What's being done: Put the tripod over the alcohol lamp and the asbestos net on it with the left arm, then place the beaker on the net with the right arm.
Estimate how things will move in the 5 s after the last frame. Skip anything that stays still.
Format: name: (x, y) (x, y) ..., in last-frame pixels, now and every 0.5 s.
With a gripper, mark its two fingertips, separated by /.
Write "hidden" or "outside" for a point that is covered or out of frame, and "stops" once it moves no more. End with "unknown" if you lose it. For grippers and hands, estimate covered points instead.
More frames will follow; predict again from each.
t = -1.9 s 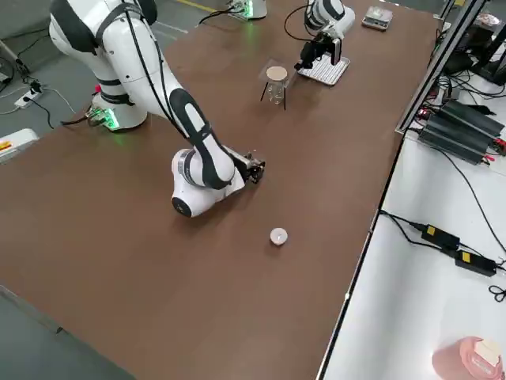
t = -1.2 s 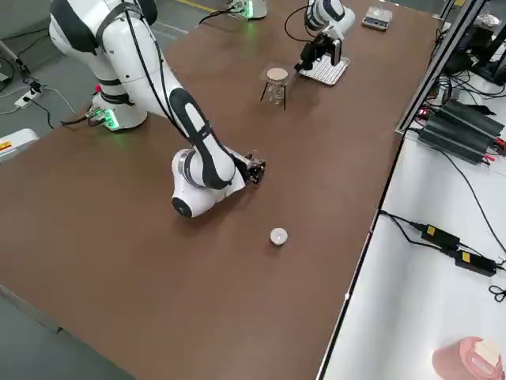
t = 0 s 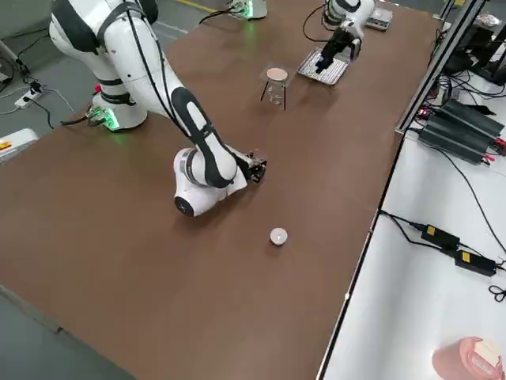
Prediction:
clear glass beaker: (258, 158) (268, 144) (277, 133) hidden hidden hidden hidden (280, 60) (280, 62) stops
left gripper: (251, 154)/(266, 162) (262, 142)/(278, 149) (271, 125)/(288, 131) (277, 91)/(295, 98) (280, 64)/(299, 71) (277, 62)/(295, 68) (274, 59)/(291, 65) (272, 58)/(288, 64) (272, 60)/(288, 65) stops
right gripper: (316, 64)/(318, 73) (335, 46)/(337, 51) (350, 31)/(352, 33) outside outside outside outside outside outside outside outside

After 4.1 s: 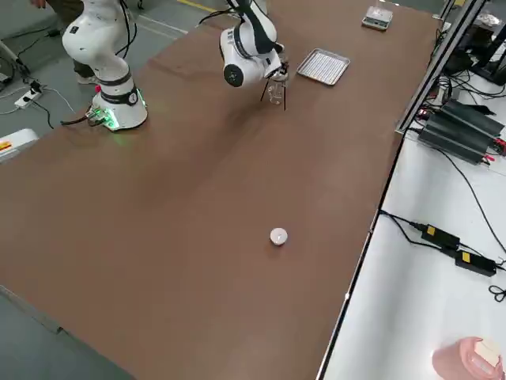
left gripper: (272, 60)/(288, 66) (271, 62)/(288, 67) (271, 63)/(288, 69) (270, 64)/(289, 71) (270, 64)/(290, 74) (272, 58)/(294, 71) (278, 45)/(303, 60) (287, 39)/(313, 54) (307, 60)/(323, 68) (327, 82)/(333, 83) (341, 96)/(339, 93)

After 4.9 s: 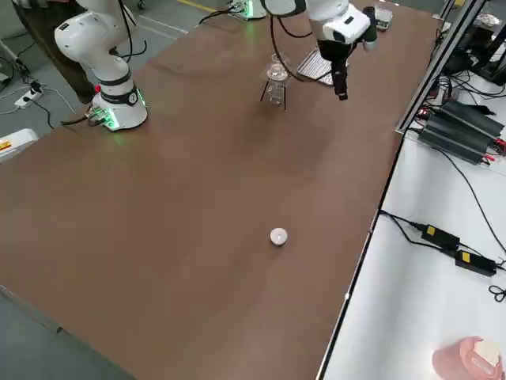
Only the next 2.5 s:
left gripper: (343, 99)/(341, 95) (332, 87)/(330, 83) (321, 74)/(319, 71) (310, 62)/(308, 59) (271, 52)/(270, 49) (248, 47)/(247, 43)

